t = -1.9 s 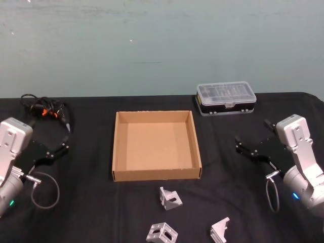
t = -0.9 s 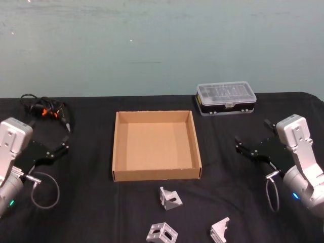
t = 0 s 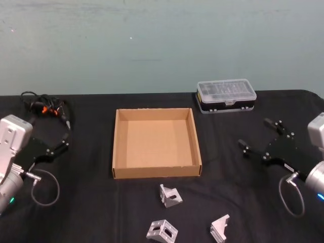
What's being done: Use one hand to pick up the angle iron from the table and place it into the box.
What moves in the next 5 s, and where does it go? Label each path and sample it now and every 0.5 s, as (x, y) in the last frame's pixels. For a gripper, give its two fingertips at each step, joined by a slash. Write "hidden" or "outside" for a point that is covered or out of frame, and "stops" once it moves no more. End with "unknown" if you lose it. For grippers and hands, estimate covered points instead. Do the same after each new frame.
robot's right gripper: (242, 142)/(266, 122) (235, 161)/(257, 137) (229, 184)/(249, 157) (225, 204)/(244, 174) (224, 220)/(240, 188) (220, 233)/(234, 199) (221, 240)/(233, 206) (218, 242)/(229, 210) outside/(224, 212) outside/(224, 212) (214, 240)/(222, 215)

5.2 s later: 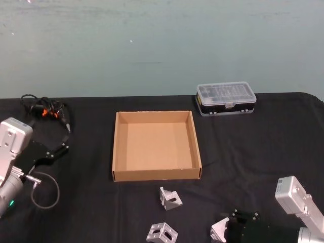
silver angle bracket: (219, 230) (219, 226) (219, 196) (214, 169) (206, 150) (194, 142) (183, 138) (181, 141) (182, 145) (183, 155) (183, 155)
robot's right gripper: (214, 240)/(222, 215) (214, 236)/(222, 212) (213, 205)/(224, 183) (211, 174)/(223, 155) (198, 152)/(210, 134) (185, 143)/(196, 126) (176, 144)/(187, 128) (175, 145)/(186, 129) (175, 144)/(186, 128) (174, 148)/(189, 126) (174, 148)/(189, 126)

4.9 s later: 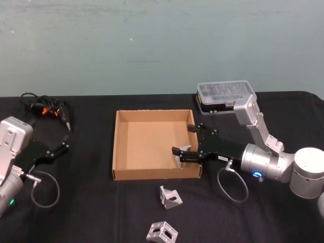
robot's right gripper: (174, 148)/(189, 126) (172, 162)/(185, 135) (168, 191)/(176, 159) (162, 220)/(168, 185) (157, 232)/(163, 197) (155, 237)/(160, 202) outside/(160, 209) outside/(160, 213) outside/(160, 212) (156, 240)/(159, 219) (156, 238)/(158, 220)

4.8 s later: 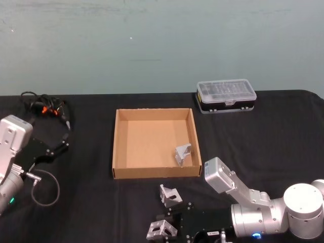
silver angle bracket: (162, 231) (161, 223) (161, 184) (161, 152) (161, 148) (160, 145) (161, 154) (161, 160) stops
robot's right gripper: (156, 238)/(158, 220) (157, 230)/(159, 213) (158, 185)/(162, 171) (158, 149)/(165, 137) (157, 143)/(164, 133) (156, 144)/(163, 134) (154, 146)/(164, 133) (152, 150)/(167, 130) (154, 152)/(167, 130) (158, 181)/(165, 152) (157, 202)/(161, 171)

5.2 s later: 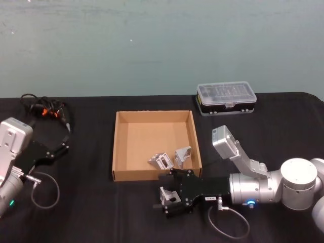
silver angle bracket: (170, 197) (170, 197) (170, 197) (170, 197) (169, 194) (169, 194) (169, 190) (166, 167) (164, 144) (165, 136) (165, 133)
robot's right gripper: (155, 205)/(160, 174) (156, 207)/(161, 178) (156, 208)/(161, 179) (156, 207)/(161, 179) (156, 201)/(159, 185) (157, 199)/(159, 186) (157, 200)/(159, 186) (155, 180)/(158, 167) (151, 143)/(157, 132) (153, 133)/(159, 124) (153, 133)/(160, 124)

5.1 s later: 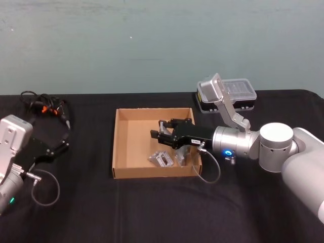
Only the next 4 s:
silver angle bracket: (166, 132) (162, 144) (165, 146) stops
robot's right gripper: (153, 133)/(160, 124) (150, 136)/(162, 122) (149, 138)/(164, 120) (155, 124)/(174, 107) (177, 124)/(200, 111) (194, 130)/(220, 121) stops

